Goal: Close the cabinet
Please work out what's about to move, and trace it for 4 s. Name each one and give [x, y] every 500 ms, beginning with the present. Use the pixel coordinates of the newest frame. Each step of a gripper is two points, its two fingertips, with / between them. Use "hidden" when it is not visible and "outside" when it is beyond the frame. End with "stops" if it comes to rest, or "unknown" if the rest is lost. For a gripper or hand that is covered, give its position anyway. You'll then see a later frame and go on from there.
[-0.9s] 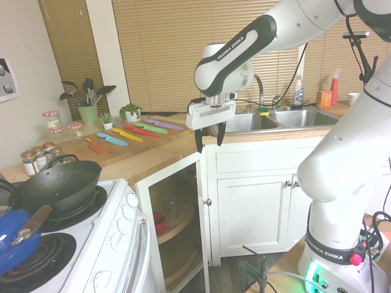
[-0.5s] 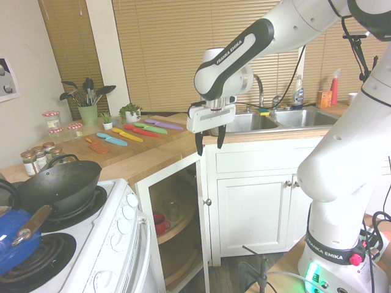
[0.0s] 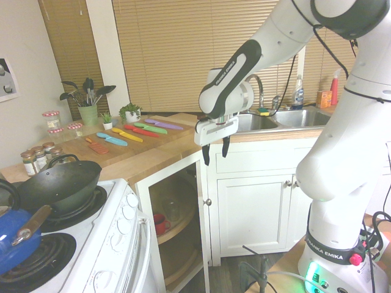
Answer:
white cabinet door: [203, 229] [203, 229] [203, 229] [203, 229] [203, 229] [203, 229] [201, 230] [197, 230] [195, 231]
robot gripper: [207, 165]/[224, 157] [210, 172]/[225, 163] [208, 182]/[221, 172] [206, 192]/[218, 182] [207, 191]/[216, 184] [208, 190]/[214, 185] [204, 191]/[208, 187] [198, 192]/[201, 189] [195, 192]/[197, 190]

